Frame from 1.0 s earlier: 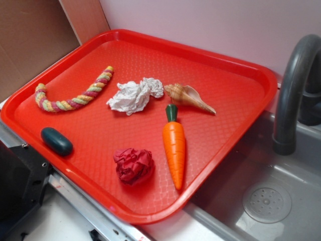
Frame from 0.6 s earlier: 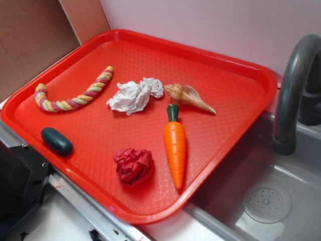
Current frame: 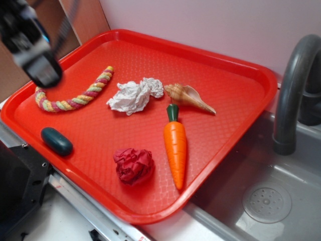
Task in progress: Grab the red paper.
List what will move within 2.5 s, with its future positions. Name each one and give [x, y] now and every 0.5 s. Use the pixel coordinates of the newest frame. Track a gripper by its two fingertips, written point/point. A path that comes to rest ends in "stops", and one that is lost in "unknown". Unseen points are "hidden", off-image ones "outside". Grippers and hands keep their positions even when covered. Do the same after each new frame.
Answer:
crumpled red paper: [134, 166] [134, 166] [134, 166] [124, 146] [108, 113] [96, 87]
robot's right gripper: [47, 47]/[54, 71] [111, 108]/[123, 145] [131, 140]/[139, 179] [132, 157]/[137, 197] [126, 156]/[131, 183] [98, 72]/[109, 92]

